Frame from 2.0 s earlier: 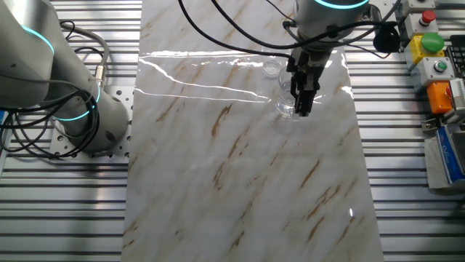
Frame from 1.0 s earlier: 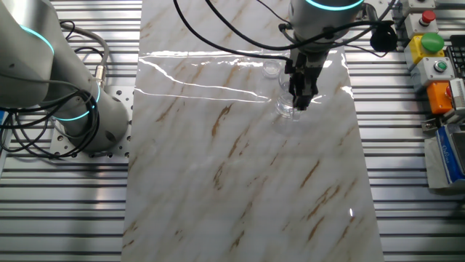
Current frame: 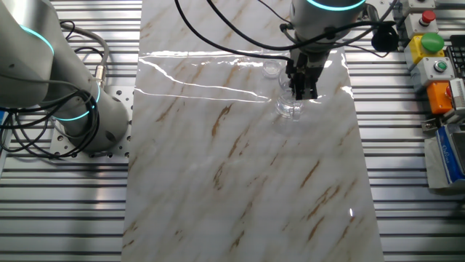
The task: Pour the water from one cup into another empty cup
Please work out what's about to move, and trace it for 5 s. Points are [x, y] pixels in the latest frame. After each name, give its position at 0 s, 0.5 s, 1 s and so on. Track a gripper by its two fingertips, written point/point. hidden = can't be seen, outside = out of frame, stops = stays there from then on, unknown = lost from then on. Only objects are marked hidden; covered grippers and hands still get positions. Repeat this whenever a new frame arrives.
gripper: [296, 95]/[296, 95] [296, 95]/[296, 95] [295, 95]/[295, 95] [294, 95]/[294, 95] [295, 95]/[295, 95] [302, 94]/[302, 94] [310, 87]/[314, 88] [302, 80]/[319, 84] [283, 68]/[321, 76] [282, 68]/[324, 75] [282, 69]/[325, 73]

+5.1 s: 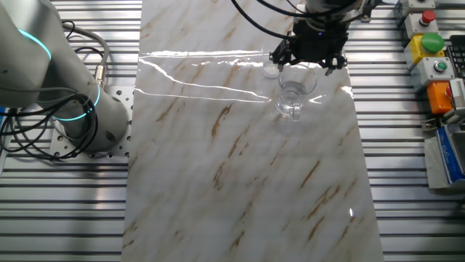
gripper: [282, 69]/[325, 73] [279, 73]/[321, 78] [275, 77]/[315, 81] [272, 78]/[312, 82] [272, 79]/[311, 83] [272, 80]/[312, 83] [273, 78]/[313, 81] [278, 77]/[319, 79] stops

